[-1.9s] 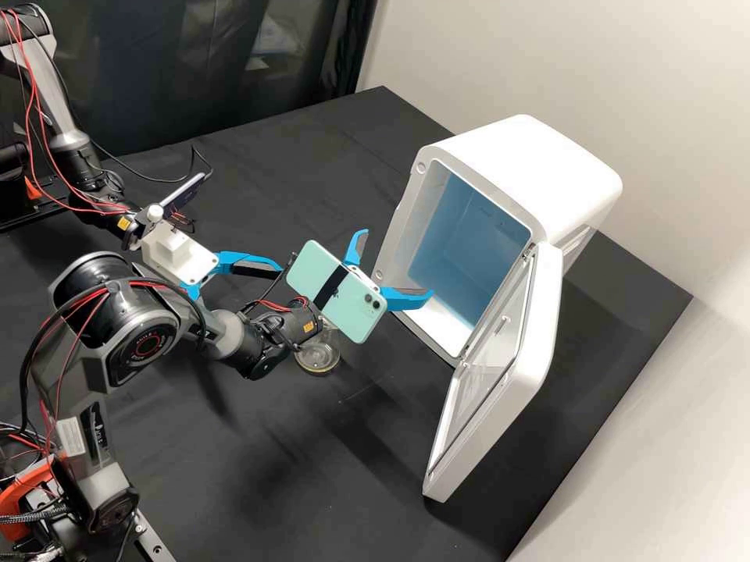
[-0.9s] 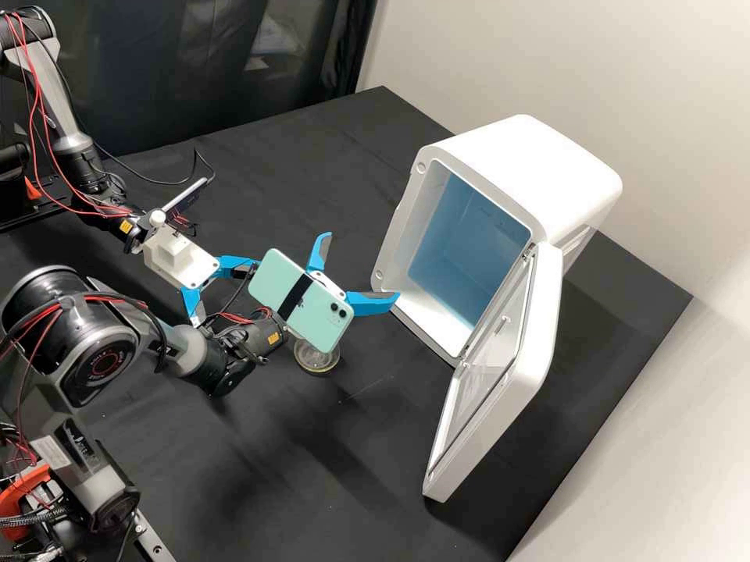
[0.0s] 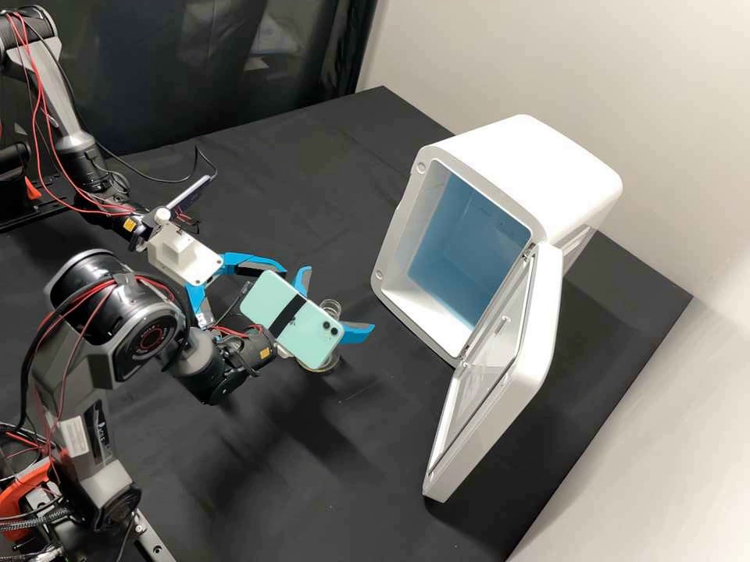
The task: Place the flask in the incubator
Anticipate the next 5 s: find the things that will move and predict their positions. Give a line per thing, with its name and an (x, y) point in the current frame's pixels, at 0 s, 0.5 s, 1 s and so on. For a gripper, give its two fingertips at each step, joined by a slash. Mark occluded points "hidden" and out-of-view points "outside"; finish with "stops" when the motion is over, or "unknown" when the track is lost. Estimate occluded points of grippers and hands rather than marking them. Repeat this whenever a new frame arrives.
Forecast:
clear glass conical flask: (321, 340) (321, 340) (321, 340) (321, 339) (320, 339) (320, 338) (319, 337) (319, 336) (323, 342) (331, 341) (341, 342)
robot's right gripper: (368, 331)/(314, 279) (355, 336)/(302, 285) (355, 357)/(307, 305) (351, 359)/(303, 307) (352, 361)/(305, 310) (347, 353)/(315, 319) (348, 355)/(316, 320) (348, 355)/(316, 320) (357, 362)/(325, 326) (371, 358)/(340, 320) (382, 364)/(351, 324)

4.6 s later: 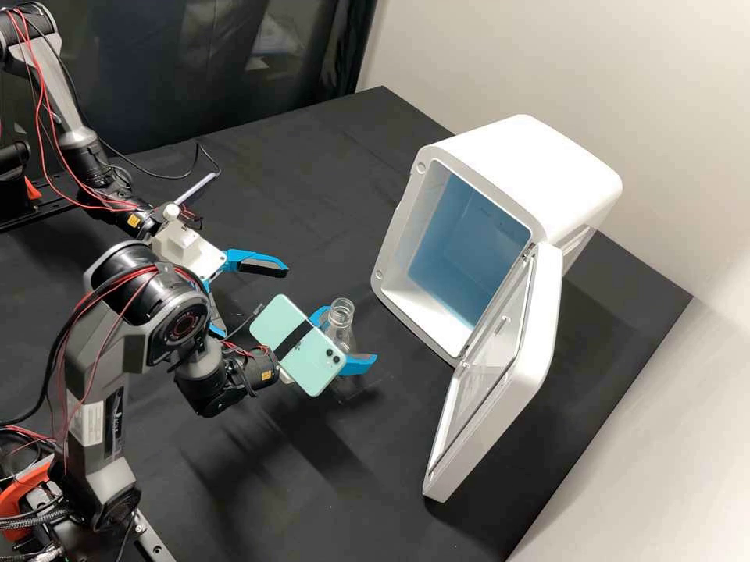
clear glass conical flask: (333, 341) (342, 343) (362, 339) (381, 337) (400, 336) (418, 336) (428, 325) (438, 313) (443, 305) (453, 293) (461, 293)
robot's right gripper: (370, 359)/(338, 320) (380, 365)/(349, 325) (401, 355)/(371, 317) (420, 360)/(391, 323) (449, 360)/(421, 322) (452, 357)/(424, 317) (463, 335)/(435, 293) (476, 328)/(448, 287) (477, 316)/(448, 274) (490, 313)/(463, 270) (472, 308)/(445, 266)

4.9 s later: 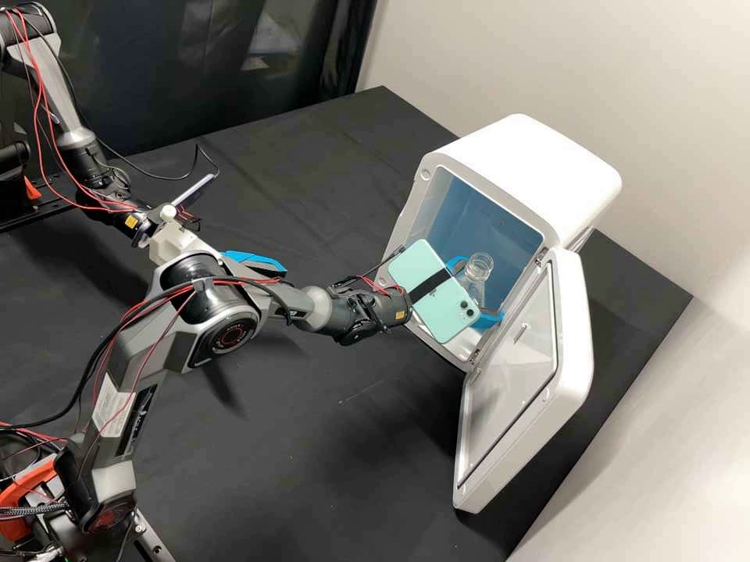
clear glass conical flask: (465, 295) (432, 280) (426, 278) (452, 284) (465, 275) (472, 269) (475, 271) (472, 273) (461, 286) (451, 299) (445, 308)
robot's right gripper: (495, 315)/(469, 271) (446, 293)/(417, 252) (456, 303)/(428, 260) (488, 303)/(460, 260) (500, 292)/(471, 251) (503, 291)/(475, 249) (505, 294)/(477, 254) (494, 304)/(467, 264) (467, 314)/(441, 277) (462, 324)/(436, 288) (469, 330)/(443, 294)

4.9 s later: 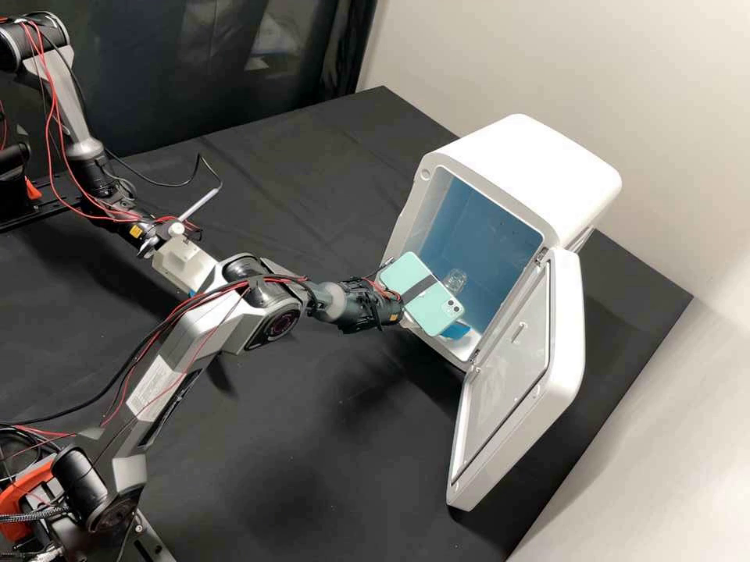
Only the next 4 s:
robot's left gripper: (203, 336)/(264, 277) (203, 336)/(264, 278) (203, 336)/(264, 278) (203, 336)/(265, 277) (203, 336)/(265, 277) (203, 336)/(264, 277) (203, 336)/(264, 277) (200, 337)/(262, 279) (182, 340)/(249, 280)
robot's right gripper: (463, 329)/(438, 293) (474, 331)/(448, 295) (482, 332)/(456, 297) (487, 341)/(449, 290) (486, 341)/(448, 290) (484, 339)/(445, 290) (469, 341)/(431, 287) (445, 338)/(408, 282) (424, 325)/(384, 266)

